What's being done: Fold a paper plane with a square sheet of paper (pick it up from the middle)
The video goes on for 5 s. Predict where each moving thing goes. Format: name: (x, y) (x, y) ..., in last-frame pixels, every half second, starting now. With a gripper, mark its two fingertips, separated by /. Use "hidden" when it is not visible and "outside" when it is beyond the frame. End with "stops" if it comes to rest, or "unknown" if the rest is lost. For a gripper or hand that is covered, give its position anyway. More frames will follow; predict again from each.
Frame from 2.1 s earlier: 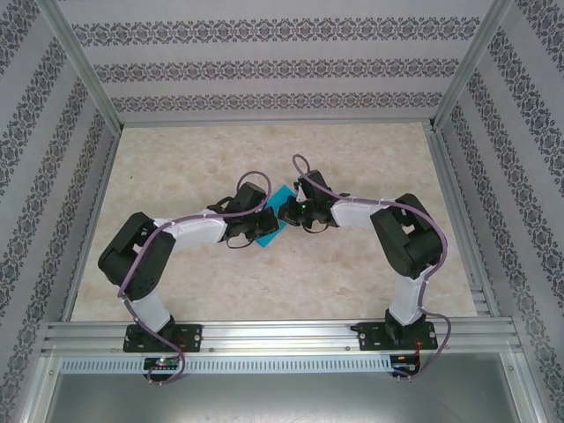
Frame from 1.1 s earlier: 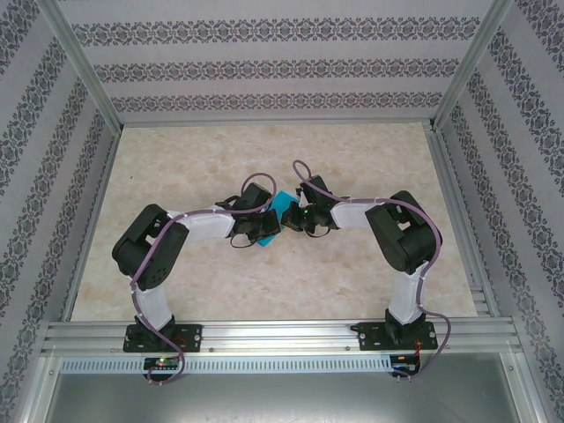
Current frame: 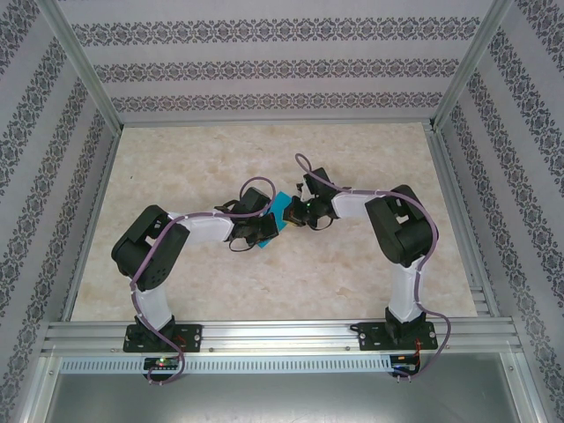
robot's right gripper: (284, 220)/(284, 220) (294, 208)/(294, 208) (313, 192)/(313, 192) (293, 197)/(293, 197) (289, 212)/(289, 212) (291, 212)/(291, 212) (290, 227)/(290, 228) (286, 218)/(286, 218) stops

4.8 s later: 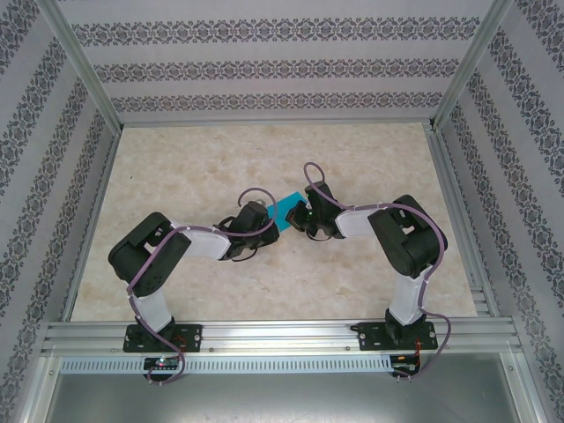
robot's left gripper: (274, 233)/(275, 233) (262, 234)/(262, 234) (261, 228)/(261, 228) (265, 235)/(265, 235) (262, 236)/(262, 236) stops
robot's right gripper: (287, 220)/(287, 220) (287, 220)/(287, 221) (287, 220)/(287, 220) (287, 220)/(287, 220) (287, 220)/(287, 220) (270, 224)/(270, 224) (271, 230)/(271, 230) (271, 230)/(271, 230) (288, 219)/(288, 219) (310, 205)/(310, 205) (285, 223)/(285, 223)

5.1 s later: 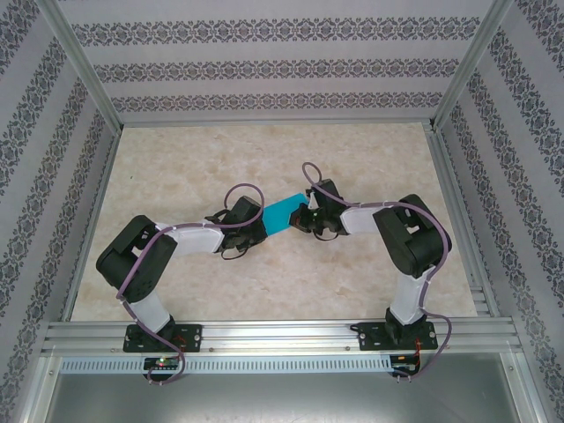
folded turquoise paper: (281, 217) (280, 218) (279, 218) (279, 218) (283, 224) (286, 229) stops
robot's left gripper: (260, 236)/(260, 236) (260, 236)/(260, 236) (237, 219)/(245, 213) (214, 221)/(225, 213) (216, 224)/(227, 216) (228, 229)/(241, 221) (257, 245)/(270, 239) (265, 252)/(277, 247) (268, 252)/(281, 247) stops
robot's right gripper: (290, 223)/(290, 223) (315, 209)/(315, 209) (279, 214)/(282, 215) (248, 221)/(251, 221) (266, 245)/(269, 245) (286, 222)/(297, 223) (285, 225)/(295, 227) stops

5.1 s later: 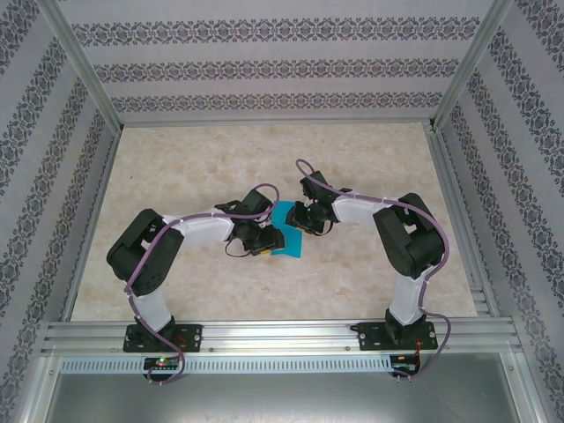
robot's left gripper: (270, 251)/(281, 248) (271, 250)/(279, 248) (268, 251)/(276, 249) (274, 245)/(283, 242) (274, 238)/(282, 235) (279, 241)/(285, 238) (283, 237)/(292, 233) (284, 236)/(290, 233) stops

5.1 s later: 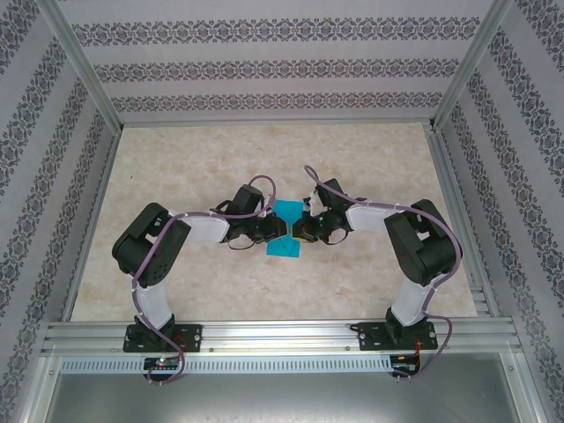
robot's right gripper: (291, 237)/(292, 237) (296, 232)/(296, 232) (296, 231)/(297, 231) (296, 231)/(297, 231) (295, 230)/(297, 230) (295, 230)/(297, 230) (295, 230)/(296, 231) (295, 231)/(296, 231) (296, 231)/(298, 231) (299, 222)/(305, 224) (294, 235)/(295, 235)

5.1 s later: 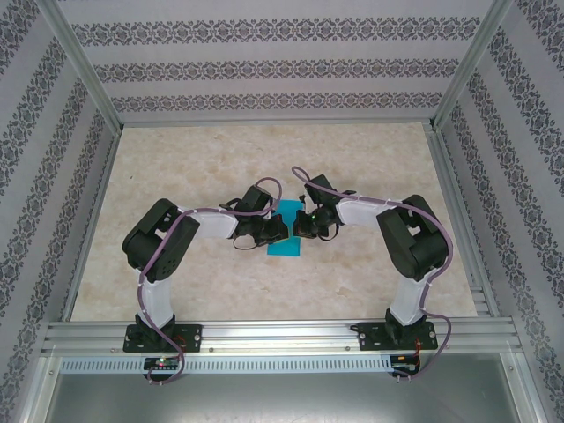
robot's left gripper: (286, 238)/(287, 237) (278, 233)/(280, 232) (270, 222)/(275, 220) (274, 218)/(276, 218) (278, 222)/(278, 222) (271, 218)/(273, 218) (278, 219)/(278, 219) (279, 224)/(279, 224) stops
robot's right gripper: (294, 235)/(295, 235) (293, 235)/(293, 235) (293, 235)/(293, 235) (293, 235)/(293, 235) (293, 235)/(293, 235) (293, 235)/(293, 235) (293, 235)/(293, 235) (291, 234)/(292, 234) (281, 235)/(282, 235) (281, 240)/(281, 240) (284, 245)/(285, 245)

